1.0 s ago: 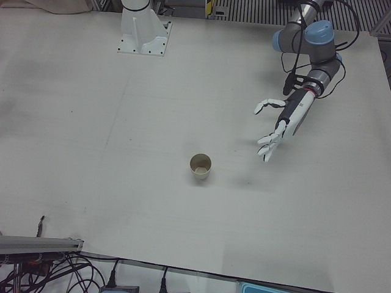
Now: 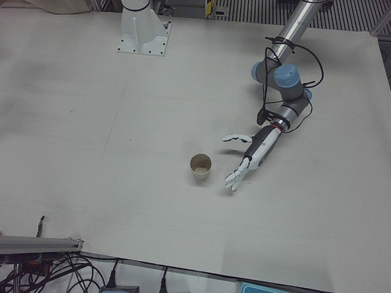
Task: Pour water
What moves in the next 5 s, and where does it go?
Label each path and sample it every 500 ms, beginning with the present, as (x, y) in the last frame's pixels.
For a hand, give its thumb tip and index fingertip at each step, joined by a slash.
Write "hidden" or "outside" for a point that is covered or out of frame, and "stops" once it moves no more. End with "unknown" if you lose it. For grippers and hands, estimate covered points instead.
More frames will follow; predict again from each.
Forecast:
beige cup: (200, 166) (200, 166) (200, 166) (198, 166) (195, 166) (192, 165) (188, 161) (184, 157) (181, 152) (176, 141) (176, 135)
white five-fingered robot hand: (223, 140)/(225, 180) (214, 143)/(214, 182) (205, 146)/(203, 184) (199, 148)/(194, 184) (195, 151)/(187, 184) (190, 154)/(180, 183) (185, 150)/(176, 175) (180, 146)/(172, 167) (174, 141)/(168, 158) (169, 130)/(163, 147) (169, 124)/(163, 141)

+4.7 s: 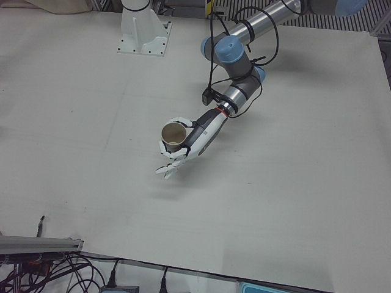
beige cup: (174, 136) (178, 135) (182, 134) (189, 133) (193, 131) (147, 121) (100, 111) (90, 109) (93, 110) (121, 117) (184, 133)
white five-fingered robot hand: (167, 125)/(161, 142) (171, 124)/(165, 141) (174, 123)/(169, 140) (182, 121)/(177, 138) (186, 120)/(182, 136) (143, 109)/(134, 126) (101, 99)/(86, 115) (91, 97)/(76, 113) (93, 97)/(78, 114) (119, 105)/(107, 122) (178, 121)/(172, 138)

